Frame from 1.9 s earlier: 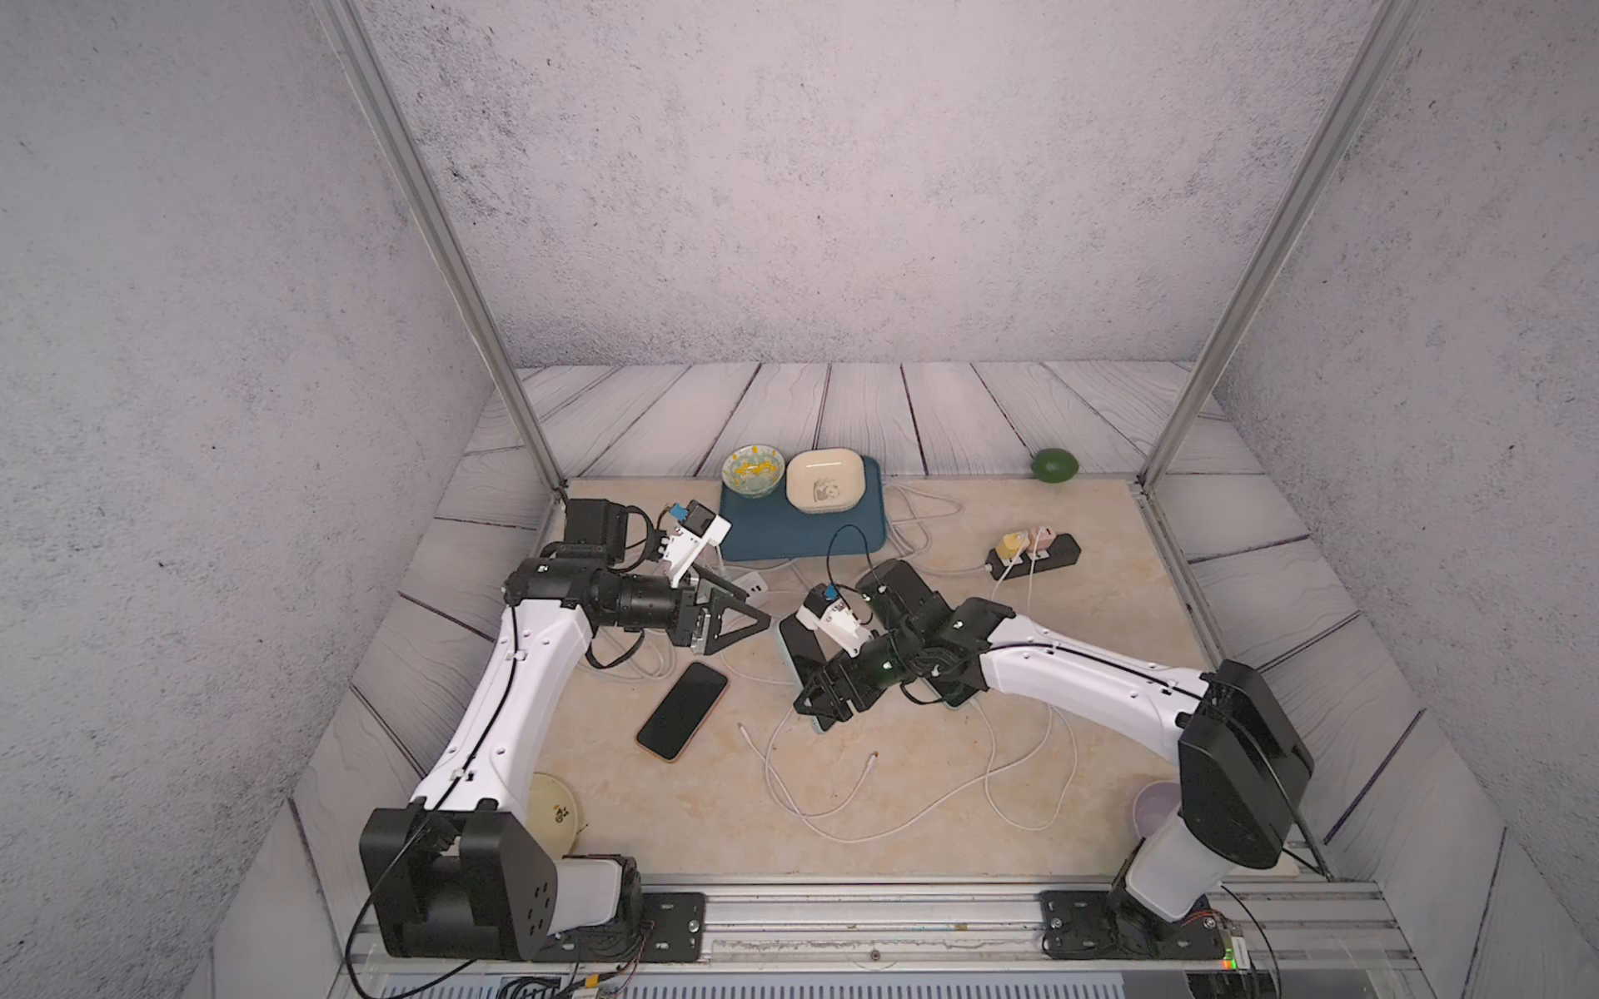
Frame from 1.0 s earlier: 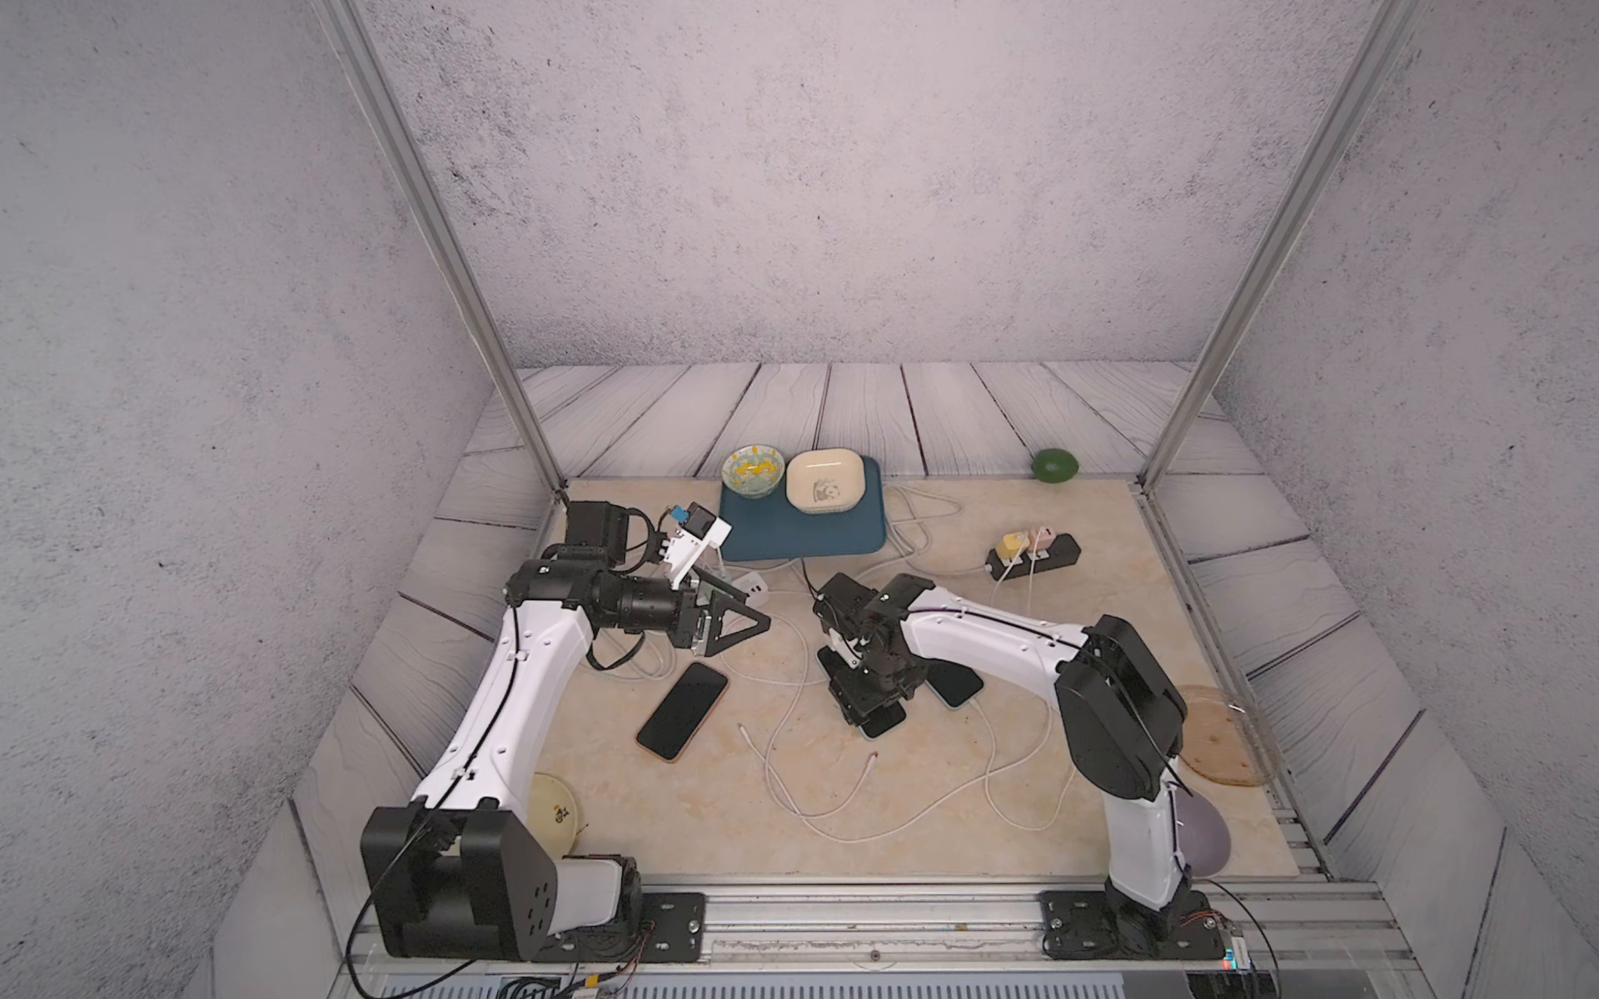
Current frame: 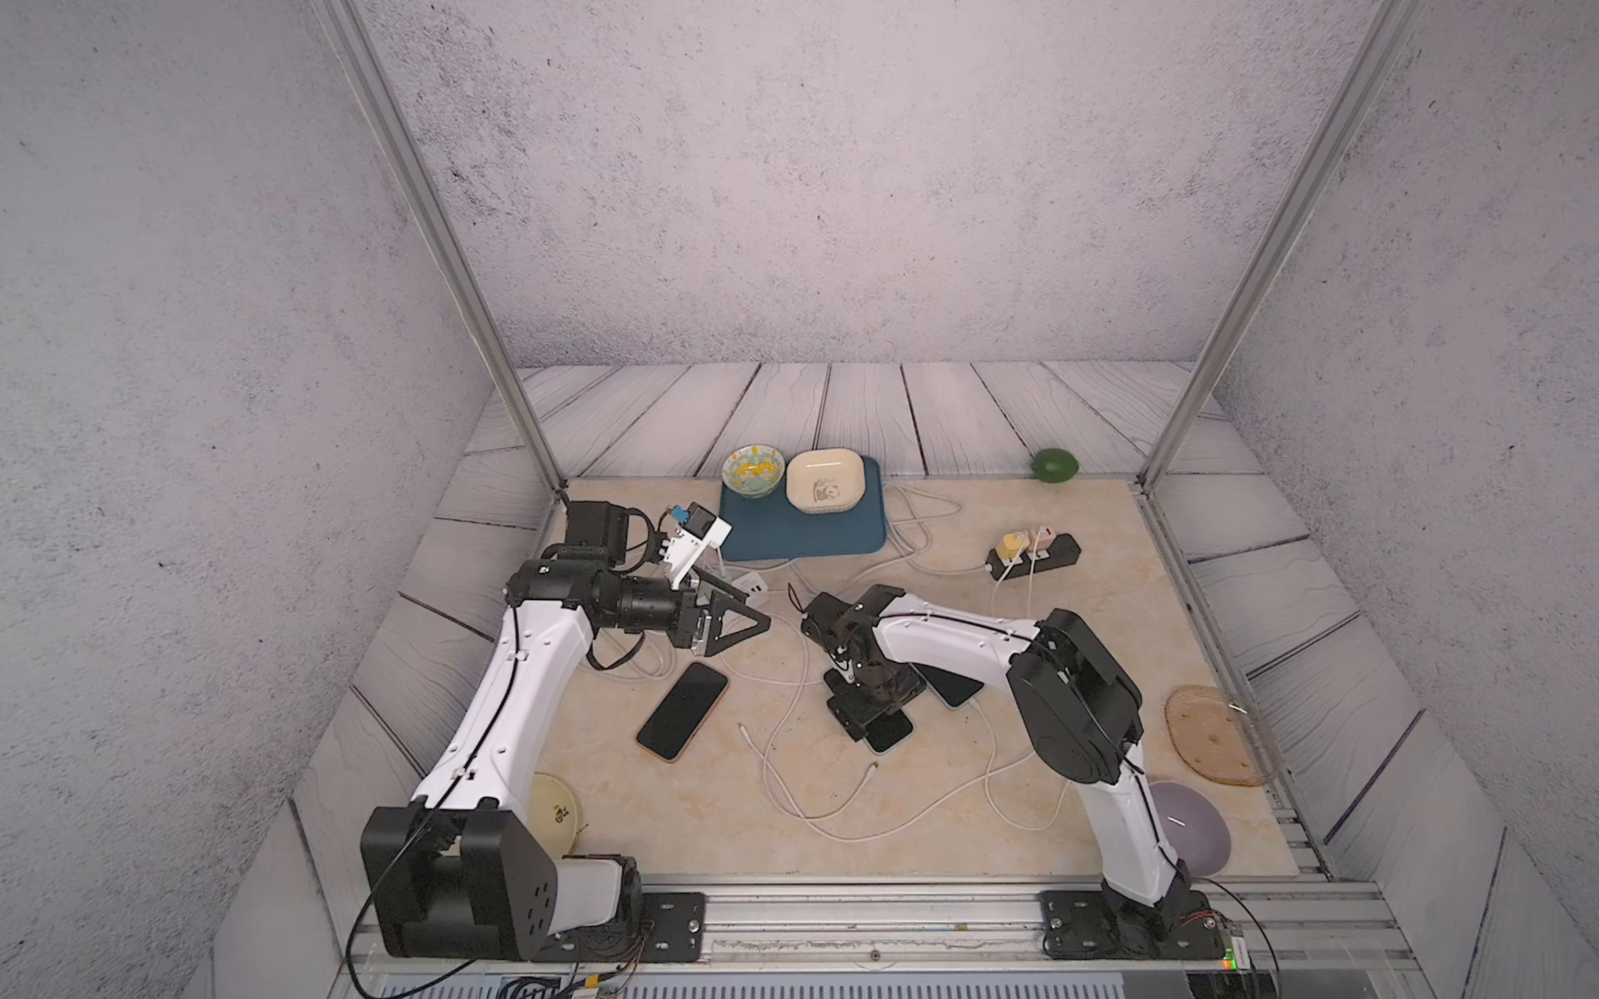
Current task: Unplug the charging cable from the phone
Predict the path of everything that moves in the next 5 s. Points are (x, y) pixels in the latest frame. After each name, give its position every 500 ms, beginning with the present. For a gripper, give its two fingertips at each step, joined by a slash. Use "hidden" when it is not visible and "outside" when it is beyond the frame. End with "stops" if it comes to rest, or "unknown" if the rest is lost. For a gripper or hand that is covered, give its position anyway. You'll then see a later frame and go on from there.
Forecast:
black phone with light blue case: (939, 664) (939, 664) (939, 664) (939, 664) (937, 664) (935, 664) (923, 660) (894, 650) (865, 639) (834, 642) (815, 650)
white charging cable: (1014, 757) (1014, 757) (1014, 757) (1014, 757) (1014, 757) (1014, 757) (1009, 759) (997, 765) (984, 771) (969, 770) (958, 767)
robot's left gripper: (745, 599)/(768, 623) (745, 599)/(768, 623) (745, 600)/(768, 624) (745, 601)/(768, 625) (745, 601)/(768, 626) (745, 601)/(768, 626) (744, 600)/(768, 624) (744, 591)/(769, 612) (750, 578)/(772, 597) (773, 585)/(791, 605) (790, 597)/(804, 620)
robot's right gripper: (859, 734)/(901, 702) (866, 698)/(911, 663) (906, 686)/(950, 648) (916, 680)/(960, 646) (914, 683)/(957, 651) (915, 677)/(949, 652) (911, 669)/(946, 646) (877, 644)/(908, 629) (850, 641)/(869, 631) (824, 646)/(832, 632) (809, 657)/(812, 637)

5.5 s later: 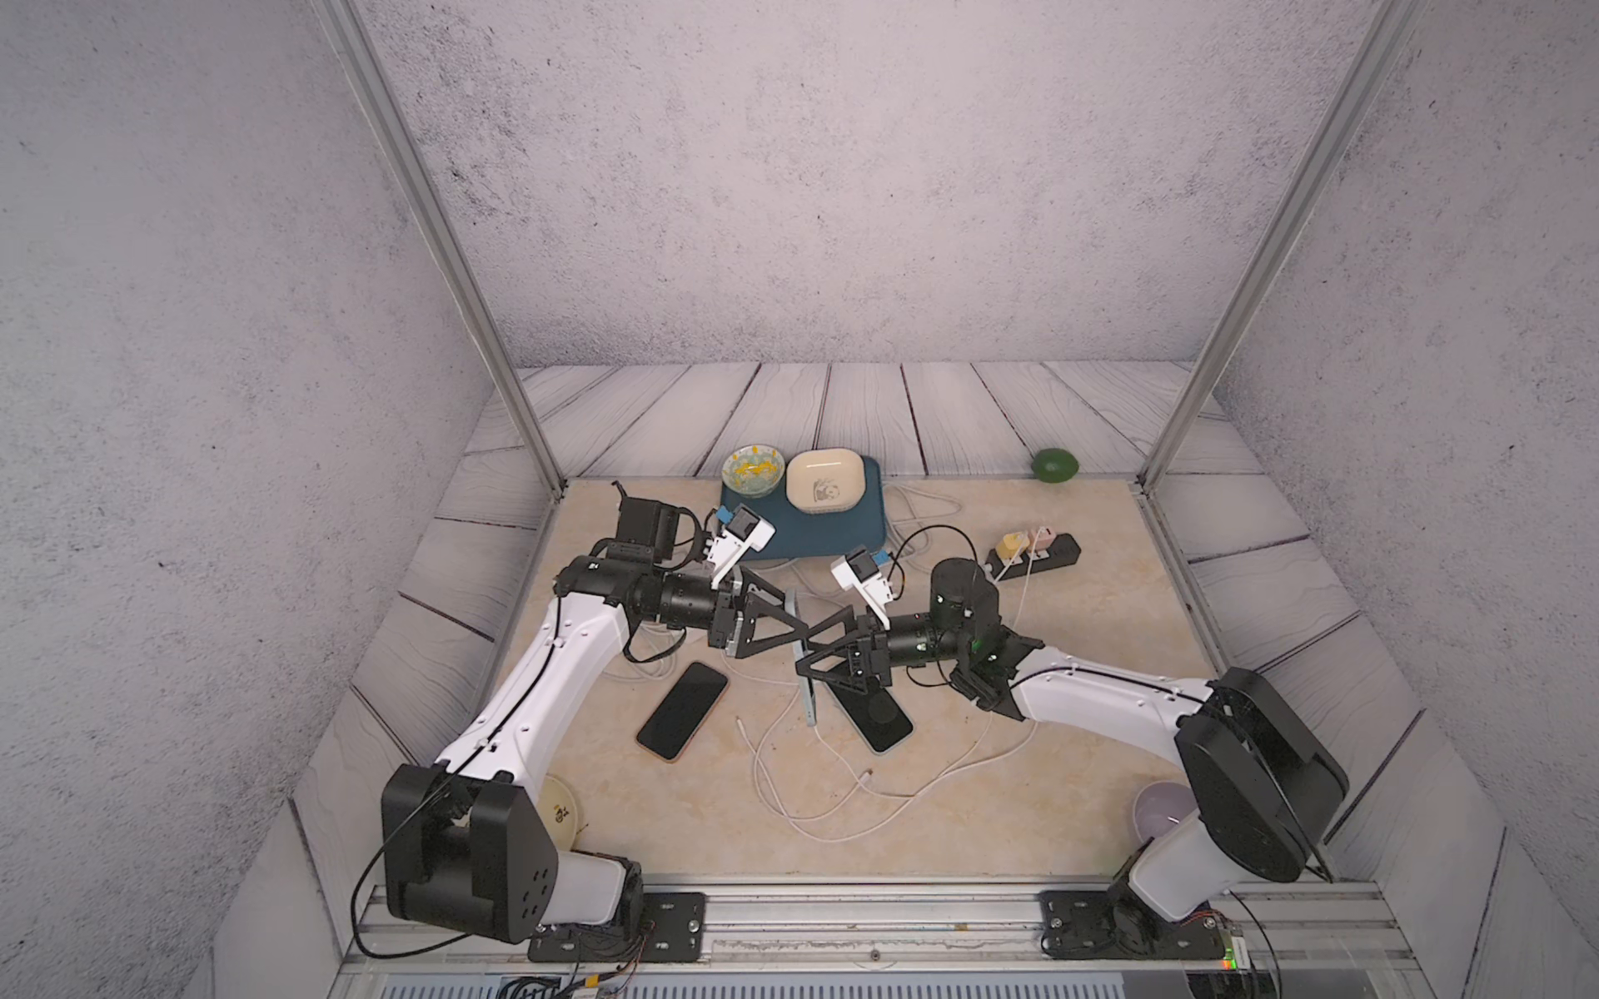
robot's right gripper: (797, 667)/(797, 645) (794, 668)/(793, 646) (795, 674)/(794, 649) (811, 711)/(813, 674) (818, 753)/(820, 717) (811, 766)/(812, 747) (809, 758)/(809, 756) (810, 762)/(810, 761) (811, 768)/(811, 767) (806, 732)/(808, 730) (817, 726)/(824, 721)

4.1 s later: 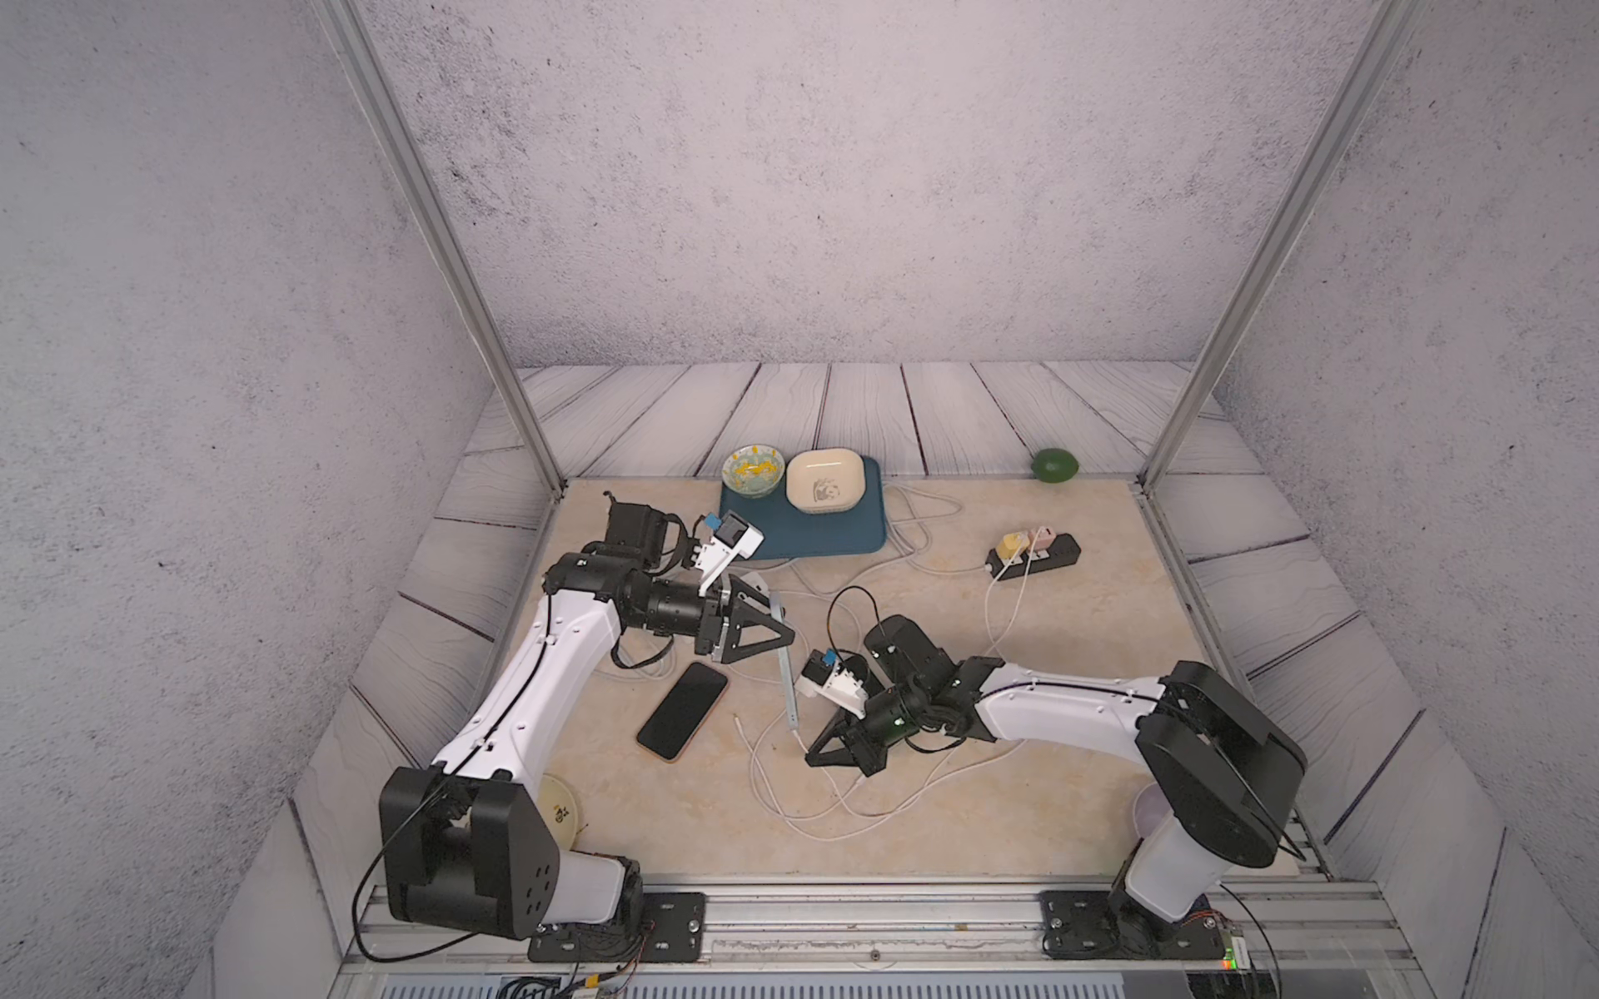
black phone with light blue case: (784, 664) (783, 667) (782, 669) (782, 669) (782, 669) (782, 669) (782, 669) (782, 669) (789, 669) (823, 665) (857, 662)
robot's right gripper: (808, 763)/(809, 762) (807, 728)/(811, 725) (818, 719)/(827, 713) (823, 681)/(841, 666) (813, 705)/(825, 667) (794, 719)/(800, 673) (782, 718)/(787, 674) (776, 710)/(778, 671) (776, 708)/(778, 674) (787, 702)/(793, 671) (836, 685)/(858, 662)

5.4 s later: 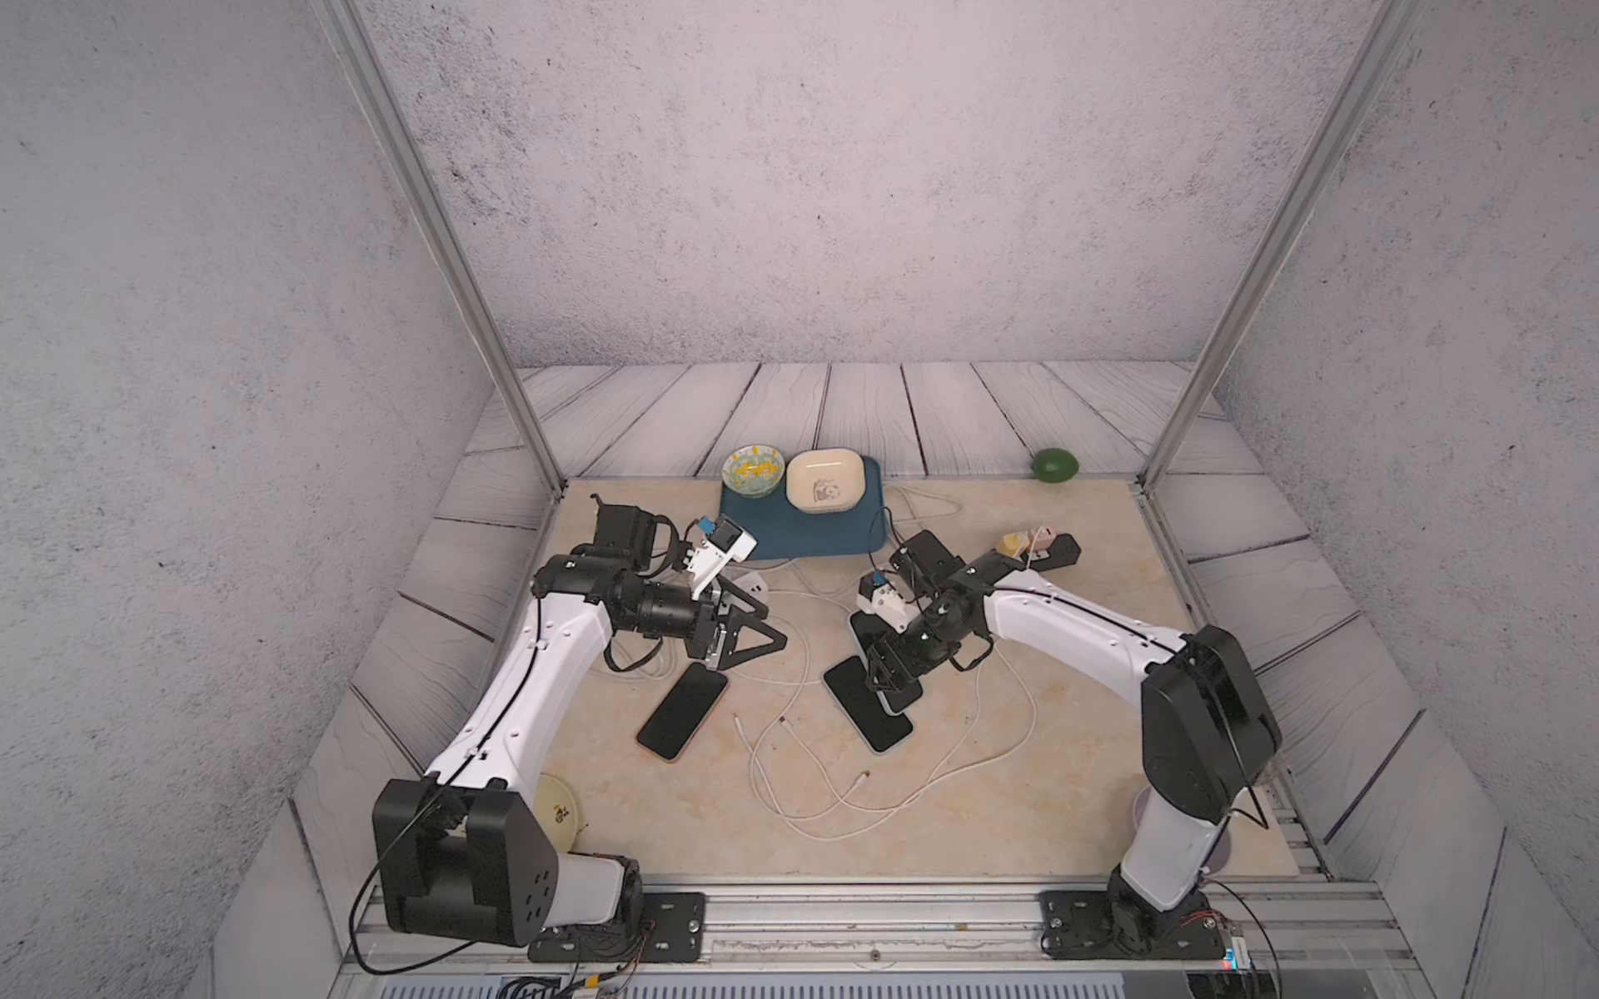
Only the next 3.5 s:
black phone with light blue case: (884, 659) (919, 665) (927, 677) stops
robot's left gripper: (767, 612)/(785, 641) (765, 612)/(783, 641) (763, 611)/(781, 641) (759, 609)/(778, 640) (716, 597)/(747, 623) (632, 612)/(678, 615) (603, 625)/(656, 621) (602, 623)/(660, 617)
robot's right gripper: (872, 684)/(905, 663) (911, 687)/(948, 664) (919, 701)/(955, 677) (914, 702)/(961, 673) (941, 659)/(996, 640) (1026, 619)/(1089, 617) (1046, 627)/(1109, 629) (1034, 621)/(1094, 621)

